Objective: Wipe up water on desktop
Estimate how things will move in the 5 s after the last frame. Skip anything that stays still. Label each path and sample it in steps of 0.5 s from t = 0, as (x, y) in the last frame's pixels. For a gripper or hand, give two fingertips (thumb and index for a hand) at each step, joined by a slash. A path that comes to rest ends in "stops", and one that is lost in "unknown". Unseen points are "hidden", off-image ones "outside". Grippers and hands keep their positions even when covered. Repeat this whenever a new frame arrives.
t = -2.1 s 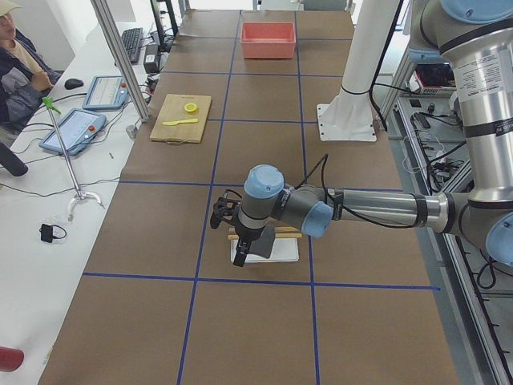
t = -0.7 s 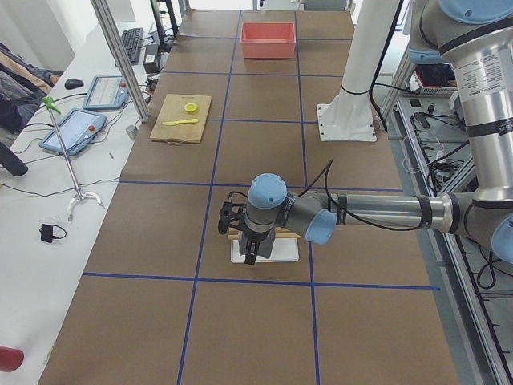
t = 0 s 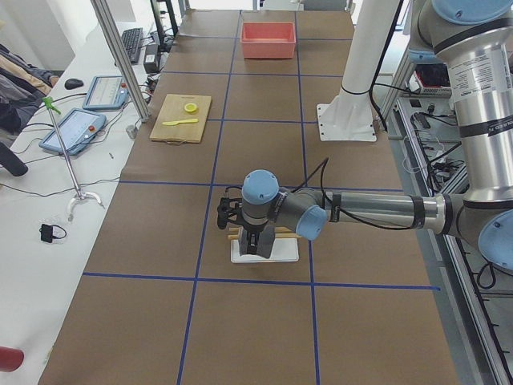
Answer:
dark grey cloth: (257, 243) (257, 243) (257, 243) (257, 239) (256, 230) (256, 222) (248, 183) (243, 138) (239, 103) (241, 100) (243, 97)
human hand on the left: outside outside outside outside outside (29, 63)/(34, 63) (29, 63)/(35, 62) (31, 64)/(37, 62) (33, 65)/(38, 63) (36, 67)/(42, 66) (39, 70)/(45, 68)
robot's left gripper: (251, 249)/(254, 224) (251, 249)/(253, 225) (254, 246)/(255, 228) (256, 237)/(256, 229) (257, 231)/(257, 229) (258, 215)/(258, 214) (242, 165)/(242, 164) (237, 111)/(237, 110) (240, 92)/(240, 91) (242, 86)/(242, 85) (243, 85)/(243, 85)
robot's right gripper: (263, 7)/outside (263, 7)/outside (263, 7)/outside (263, 8)/(261, 0) (263, 8)/(261, 0) (263, 8)/(261, 1) (261, 10)/(257, 5) (264, 20)/(258, 18) (261, 35)/(253, 35) (261, 64)/(252, 62) (269, 83)/(260, 79)

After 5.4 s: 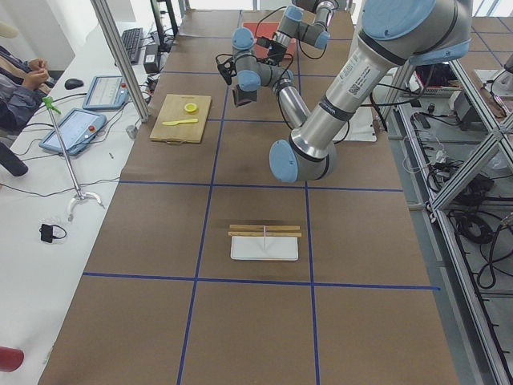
dark grey cloth: (244, 95) (248, 94) (251, 92) (253, 93) (258, 95) (264, 97) (279, 93) (280, 91) (276, 95) (272, 97) (269, 85)
human hand on the left: (41, 71)/(47, 71) (39, 70)/(45, 68) (37, 68)/(43, 66) (33, 65)/(39, 63) (30, 64)/(36, 62) (29, 63)/(34, 62) (30, 63)/(34, 61) (31, 64)/(36, 62) stops
robot's left gripper: (245, 85)/(245, 85) (249, 83)/(248, 83) (252, 83)/(251, 82) (253, 83)/(253, 82) (256, 85)/(251, 76) (254, 85)/(245, 68) (252, 87)/(243, 69) (249, 90)/(239, 71) (244, 96)/(233, 77) (236, 118)/(227, 97) (227, 155)/(223, 131)
robot's right gripper: (268, 87)/(260, 82) (265, 89)/(258, 84) (264, 89)/(258, 85) (262, 88)/(261, 88) (262, 88)/(262, 87) (270, 93)/(270, 93) (282, 87)/(282, 87) (277, 67)/(277, 67) (274, 70)/(274, 69) (276, 99)/(276, 98) (275, 98)/(275, 98)

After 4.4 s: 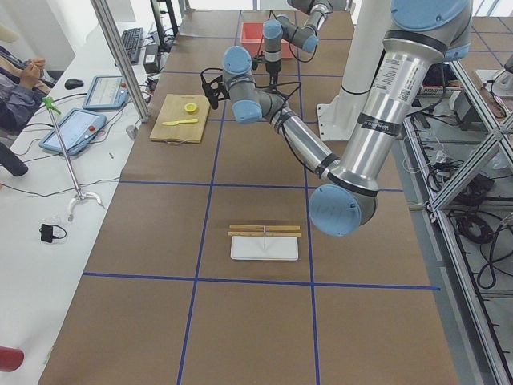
dark grey cloth: (273, 99) (270, 87) (267, 76) (270, 80) (273, 83) (272, 77) (271, 71) (270, 65) (270, 70) (271, 74) (271, 83)
human hand on the left: (31, 65)/(37, 63) (32, 65)/(38, 64) (33, 66)/(39, 64) (35, 68)/(41, 66) (36, 69)/(42, 67) (32, 65)/(38, 63) (28, 62)/(34, 58) (24, 59)/(30, 55) (25, 61)/(31, 57) stops
robot's left gripper: (238, 114)/(228, 94) (227, 149)/(222, 126) (219, 188)/(222, 163) (206, 221)/(216, 196) (203, 234)/(215, 209) (202, 244)/(214, 220) (203, 248)/(215, 223) (202, 246)/(214, 222) stops
robot's right gripper: (275, 95)/(276, 94) (276, 103)/(276, 102) (271, 69)/(271, 68) (269, 59)/(269, 59) (279, 84)/(279, 84) (282, 86)/(282, 85) (275, 64)/(275, 64) (274, 62)/(274, 61) (280, 88)/(280, 87) (276, 82)/(276, 81) (273, 60)/(273, 60)

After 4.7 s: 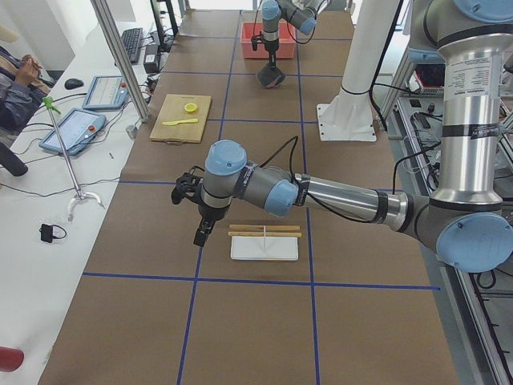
dark grey cloth: (271, 76) (272, 87) (272, 98) (270, 89) (265, 60) (263, 34) (263, 17) (265, 30) (266, 39) stops
robot's left gripper: (201, 243)/(213, 219) (202, 242)/(214, 218) (202, 242)/(214, 218) (202, 243)/(214, 219) (203, 242)/(215, 218) (204, 242)/(215, 218) (204, 241)/(216, 217) (205, 242)/(217, 218) (216, 249)/(224, 224) (225, 252)/(232, 226) (225, 253)/(232, 226)
robot's right gripper: (274, 71)/(274, 71) (272, 60)/(272, 59) (275, 87)/(275, 87) (272, 96)/(273, 96) (268, 58)/(268, 57) (264, 16)/(264, 16) (268, 8)/(267, 6) (271, 10)/(269, 3) stops

